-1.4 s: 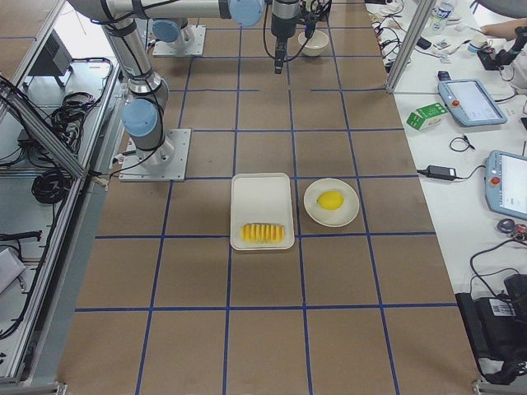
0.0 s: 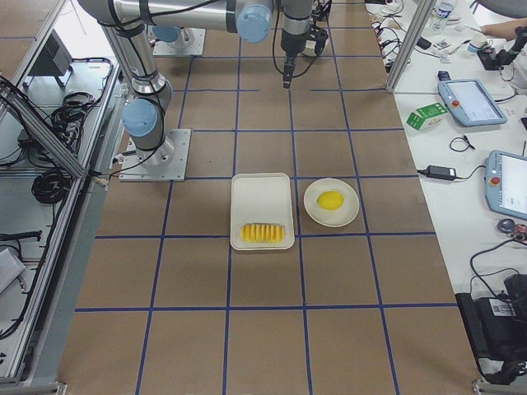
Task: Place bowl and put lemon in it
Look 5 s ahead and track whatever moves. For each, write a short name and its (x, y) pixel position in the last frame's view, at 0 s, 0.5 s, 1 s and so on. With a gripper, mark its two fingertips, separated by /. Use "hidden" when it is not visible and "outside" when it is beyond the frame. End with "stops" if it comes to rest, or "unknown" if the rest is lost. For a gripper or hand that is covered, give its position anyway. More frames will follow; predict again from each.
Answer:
white bowl: (313, 43) (313, 43) (313, 43) (313, 43) (313, 43) (313, 43) (307, 51) (300, 60) (294, 68) (292, 73) (290, 78)
yellow lemon: (330, 200) (330, 200) (330, 200) (330, 200) (330, 200) (330, 200) (332, 185) (333, 169) (335, 153) (329, 122) (323, 89)
right gripper: (287, 88)/(287, 81) (301, 124)/(300, 115) (315, 161)/(314, 150) (324, 188)/(323, 177) (328, 205)/(327, 193) (327, 211)/(326, 197) (329, 194)/(328, 182) (331, 177)/(330, 166) (332, 160)/(332, 150) (327, 128)/(327, 120) (321, 95)/(321, 87)
left gripper: outside outside outside outside (309, 38)/(309, 32) (309, 36)/(309, 33) (303, 45)/(303, 42) (298, 54)/(298, 50) (292, 63)/(292, 59) outside outside

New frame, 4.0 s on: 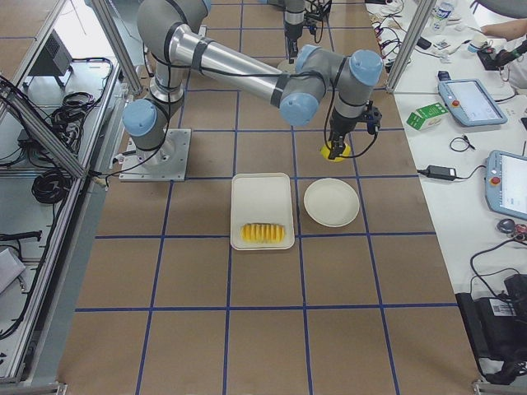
white bowl: (293, 69) (292, 74) (290, 79) stops
yellow lemon: (335, 151) (329, 119) (323, 86) (314, 74) (304, 69) (296, 67) (293, 73) (291, 77) (291, 78) stops
right gripper: (333, 159)/(332, 149) (326, 125)/(326, 117) (320, 92)/(320, 84) (311, 80)/(311, 73) (301, 75)/(301, 68) (293, 72)/(293, 66) (291, 78)/(291, 72) (289, 82)/(289, 75) stops

